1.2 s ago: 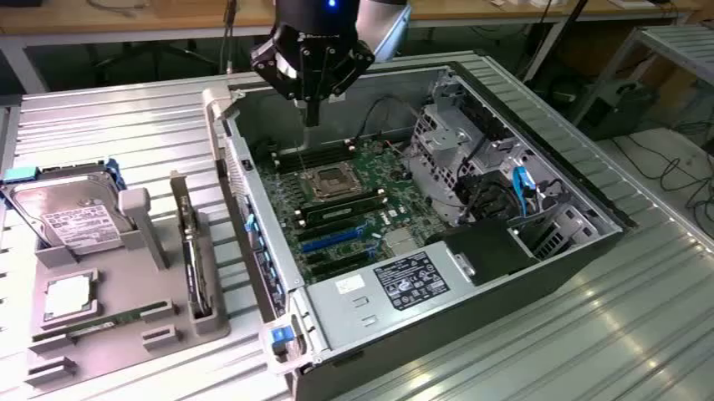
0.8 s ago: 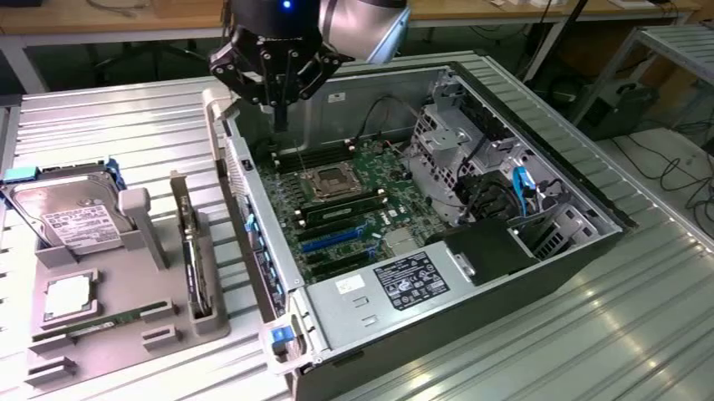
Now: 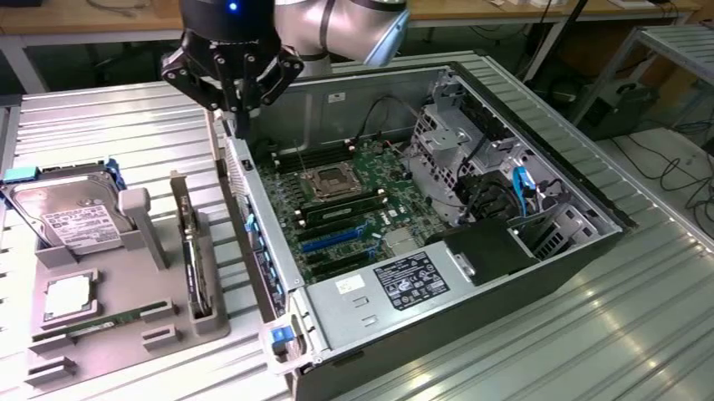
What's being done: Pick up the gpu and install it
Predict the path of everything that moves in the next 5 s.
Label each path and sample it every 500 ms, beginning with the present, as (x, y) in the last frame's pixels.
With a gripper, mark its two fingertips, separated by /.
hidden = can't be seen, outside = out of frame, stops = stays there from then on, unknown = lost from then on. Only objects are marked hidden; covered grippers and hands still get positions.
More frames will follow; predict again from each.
gripper: (244, 132)/(244, 132) (217, 137)/(216, 137) (199, 140)/(198, 140) (176, 145)/(176, 145) (167, 152)/(166, 152) (157, 158)/(157, 159) (157, 158)/(157, 159) (157, 158)/(157, 159) (157, 159)/(157, 159) (165, 159)/(150, 162) (185, 160)/(129, 168)

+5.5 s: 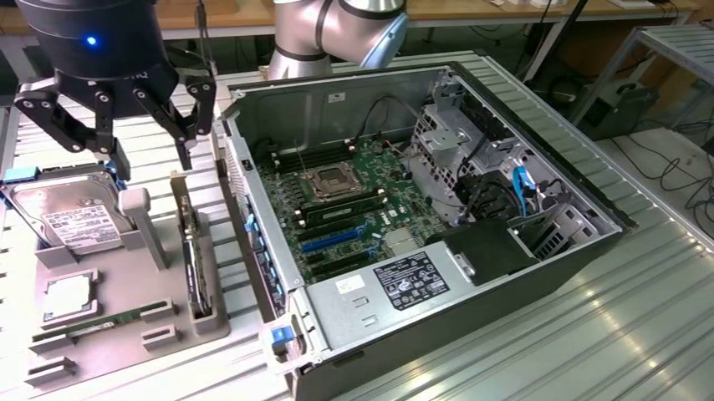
gripper: (184, 164)/(129, 173) (183, 167)/(128, 176) (182, 170)/(128, 179) (184, 177)/(130, 186) (184, 184)/(131, 193) (183, 190)/(130, 199) (185, 198)/(133, 207) (186, 200)/(134, 210) (187, 203)/(135, 213) stops

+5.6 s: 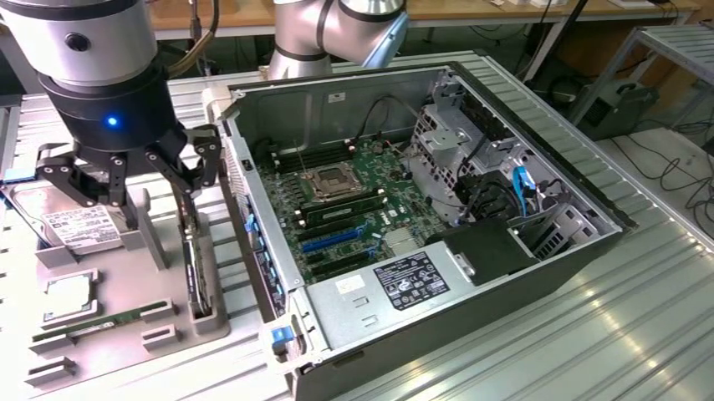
gripper: (189, 210)/(137, 220) (189, 211)/(137, 222) (190, 213)/(138, 223) (191, 218)/(140, 229) (193, 223)/(142, 233) (195, 229)/(146, 240) (197, 234)/(148, 244) (197, 234)/(148, 244) (197, 234)/(148, 244) (198, 234)/(150, 245) (202, 238)/(155, 250)

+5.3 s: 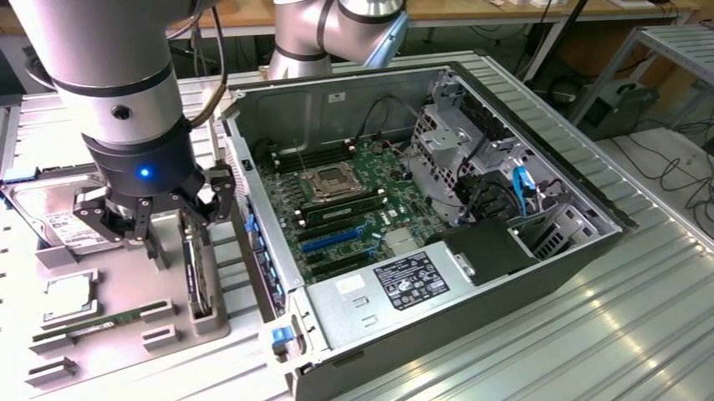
gripper: (204, 240)/(157, 252) (205, 244)/(158, 255) (208, 247)/(162, 258) (210, 253)/(165, 264) (212, 257)/(167, 268) (213, 262)/(170, 273) (215, 266)/(174, 276) (210, 270)/(185, 277) (205, 272)/(190, 275) stops

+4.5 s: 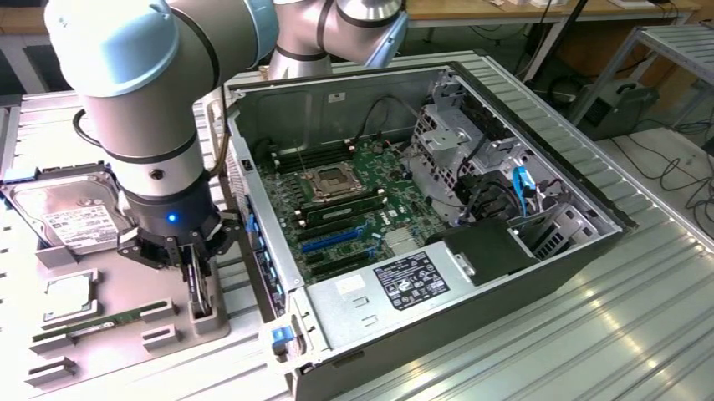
graphics card: (194, 257) (193, 253) (190, 248) (187, 241) (185, 236) (183, 230) (180, 223) (177, 215) (172, 203) (168, 190) (163, 176)
gripper: (205, 272)/(190, 275) (204, 268)/(189, 271) (201, 259)/(185, 263) (199, 254)/(183, 258) (198, 250)/(182, 253) (196, 245)/(180, 248) (194, 238)/(177, 242) (191, 228)/(173, 232) (187, 216)/(169, 220) (184, 205)/(164, 209) (179, 189)/(158, 192)

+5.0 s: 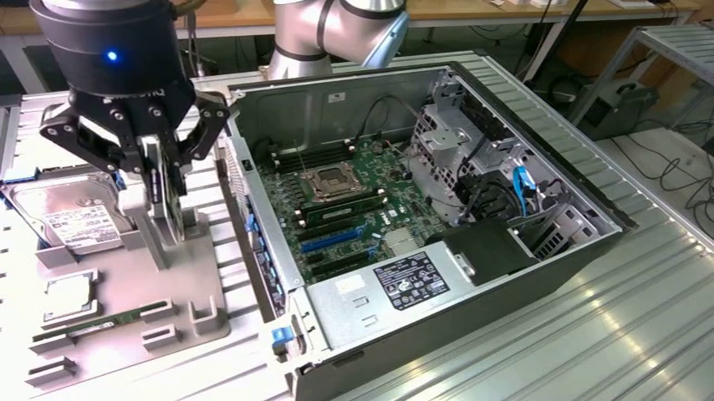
graphics card: (163, 176) (159, 167) (156, 159) (153, 149) (150, 142) (151, 137) (157, 135) (162, 134) (168, 133) (175, 132) (183, 131)
gripper: (179, 189)/(158, 192) (175, 180)/(154, 183) (172, 169)/(150, 172) (169, 158)/(146, 161) (165, 148)/(142, 151) (165, 147)/(142, 150) (167, 146)/(144, 150) (175, 145)/(152, 148) (183, 144)/(160, 147) (191, 143)/(168, 145) (199, 141)/(177, 144)

